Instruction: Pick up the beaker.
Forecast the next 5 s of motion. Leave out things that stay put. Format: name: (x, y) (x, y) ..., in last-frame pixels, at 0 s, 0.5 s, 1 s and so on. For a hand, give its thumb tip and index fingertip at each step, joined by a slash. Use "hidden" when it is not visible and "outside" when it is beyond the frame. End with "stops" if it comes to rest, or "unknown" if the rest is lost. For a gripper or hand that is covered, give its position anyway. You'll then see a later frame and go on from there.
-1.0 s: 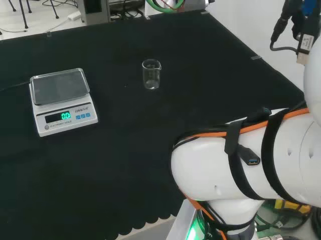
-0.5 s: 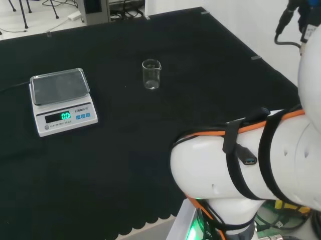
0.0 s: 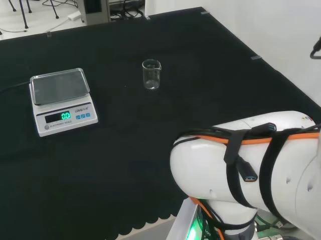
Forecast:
robot hand: outside (153, 11)/(200, 16) (159, 28)/(195, 33) (163, 32)/(195, 38) (154, 42)/(185, 48) (142, 55)/(173, 60) (134, 67)/(162, 71) (138, 78)/(160, 76) (143, 85)/(158, 80) (147, 84)/(157, 81) (146, 83)/(157, 81)

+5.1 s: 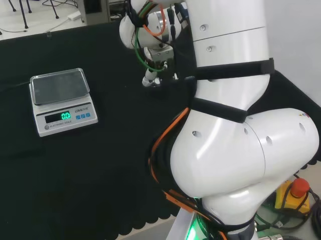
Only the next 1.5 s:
clear glass beaker: (152, 73) (151, 67) (145, 61) (117, 55)
robot hand: (146, 83)/(157, 82) (144, 77)/(156, 76) (137, 71)/(150, 70) (107, 64)/(122, 63)

